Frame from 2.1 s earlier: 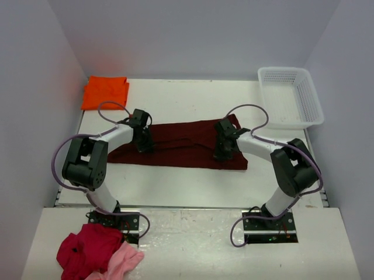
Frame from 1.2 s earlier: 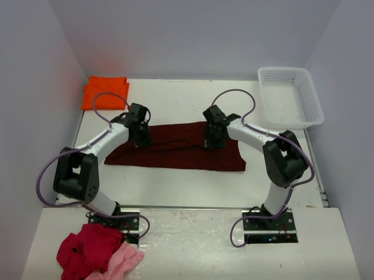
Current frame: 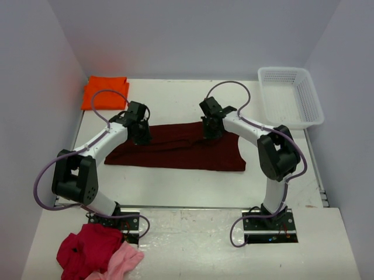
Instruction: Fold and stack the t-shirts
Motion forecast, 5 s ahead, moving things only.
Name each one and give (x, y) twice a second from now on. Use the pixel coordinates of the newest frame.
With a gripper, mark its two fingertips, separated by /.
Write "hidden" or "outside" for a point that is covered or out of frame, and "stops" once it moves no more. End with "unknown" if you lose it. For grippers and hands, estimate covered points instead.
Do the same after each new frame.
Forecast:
robot's left gripper: (150, 143)/(150, 143) (149, 143)/(149, 143) (130, 144)/(131, 144) (122, 148)/(122, 148) (130, 148)/(130, 148) (132, 151)/(132, 151) (111, 150)/(115, 149) (109, 150)/(115, 148) (112, 149)/(118, 146) (116, 149)/(116, 149) (112, 147)/(113, 146)
robot's right gripper: (207, 139)/(207, 139) (193, 114)/(200, 113) (208, 147)/(209, 146) (207, 158)/(207, 158) (205, 158)/(205, 158) (205, 158)/(205, 158) (204, 158)/(204, 158) stops

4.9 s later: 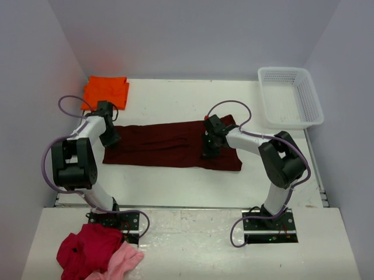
robot's left gripper: (114, 147)/(114, 147) (109, 150)/(117, 146) (108, 150)/(115, 147) (111, 148)/(111, 148) (105, 139)/(105, 139) (103, 140)/(113, 133) (96, 126)/(107, 118) (124, 134)/(124, 134) (127, 137)/(127, 137) (130, 138)/(130, 138) (131, 141)/(131, 141)
robot's right gripper: (202, 158)/(202, 158) (202, 158)/(202, 158) (201, 158)/(201, 158) (201, 158)/(201, 158) (199, 158)/(199, 158) (199, 157)/(199, 157) (198, 159)/(198, 159) (206, 149)/(208, 149) (215, 134)/(215, 134) (211, 139)/(211, 139) (211, 141)/(211, 141)

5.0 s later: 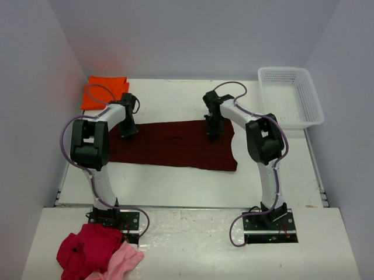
dark red t-shirt: (172, 144) (173, 142) (174, 143) (183, 146) (193, 150) (197, 154) (199, 156) (199, 156) (192, 150) (177, 140) (175, 139)
robot's left gripper: (131, 141)/(131, 141) (132, 146)/(132, 146) (145, 154)/(145, 154) (161, 164)/(161, 164) (190, 185)/(190, 185) (197, 168)/(197, 168) (205, 128)/(205, 128) (206, 128)/(206, 128) (194, 119)/(194, 119) (172, 105)/(172, 105) (171, 104)/(171, 104)
robot's right gripper: (211, 141)/(211, 141) (213, 133)/(213, 133) (210, 127)/(210, 127) (206, 121)/(206, 121) (205, 116)/(205, 116) (208, 85)/(211, 85) (235, 134)/(235, 134) (234, 163)/(234, 163) (226, 160)/(226, 160) (196, 173)/(196, 173) (184, 179)/(184, 179)

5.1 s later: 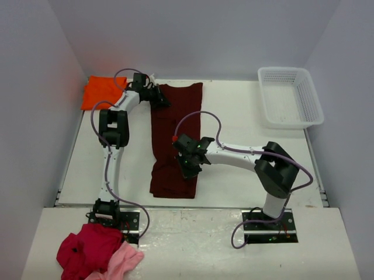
robot's left gripper: (171, 104)/(171, 104) (163, 103)/(168, 101) (170, 92)/(176, 91) (149, 165)/(149, 165) (147, 178)/(147, 178) (153, 185)/(154, 185) (156, 191)/(160, 190) (149, 192)/(157, 190) (151, 192)/(159, 191) (156, 192)/(156, 192) (155, 191)/(155, 191)
robot's right gripper: (185, 180)/(185, 180) (189, 185)/(190, 185) (184, 180)/(188, 179) (194, 190)/(202, 188) (195, 191)/(200, 190) (193, 190)/(198, 189) (192, 187)/(198, 186) (193, 186)/(199, 185) (193, 186)/(199, 185) (192, 189)/(198, 188) (194, 190)/(194, 190)

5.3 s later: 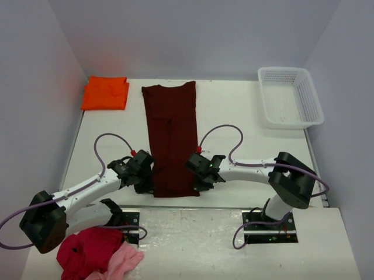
dark red t-shirt: (172, 138) (174, 140) (175, 144) (175, 148) (176, 139) (175, 137) stops
robot's left gripper: (154, 192)/(154, 192) (154, 191)/(154, 191) (153, 186)/(153, 186) (150, 184)/(150, 184) (158, 161)/(158, 161) (152, 144)/(152, 144) (157, 138)/(157, 138) (156, 133)/(158, 133) (148, 121)/(154, 119) (172, 146)/(172, 146) (174, 151)/(174, 151)
robot's right gripper: (199, 190)/(199, 190) (202, 191)/(202, 191) (203, 195)/(203, 195) (201, 200)/(201, 200) (207, 166)/(207, 166) (199, 144)/(199, 144) (197, 138)/(197, 138) (194, 135)/(198, 134) (197, 119)/(208, 116) (193, 141)/(193, 141) (187, 135)/(187, 135)

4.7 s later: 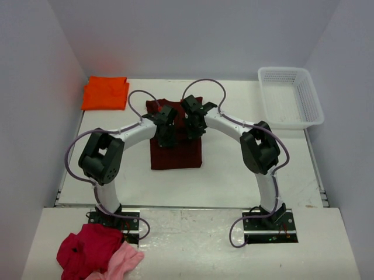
robot's left gripper: (174, 148)/(174, 148) (173, 152)/(173, 152) (172, 152)/(172, 152) (174, 145)/(174, 145) (172, 139)/(172, 139) (168, 125)/(168, 125) (164, 124)/(164, 124) (159, 129)/(159, 129) (158, 131)/(158, 131) (156, 132)/(156, 132) (156, 139)/(156, 139)
robot's right gripper: (191, 139)/(191, 139) (186, 126)/(186, 126) (199, 118)/(199, 118) (197, 150)/(197, 150) (190, 166)/(190, 166) (186, 168)/(186, 168) (190, 169)/(190, 169) (188, 133)/(188, 133) (188, 132)/(188, 132) (191, 134)/(191, 134) (193, 142)/(193, 142)

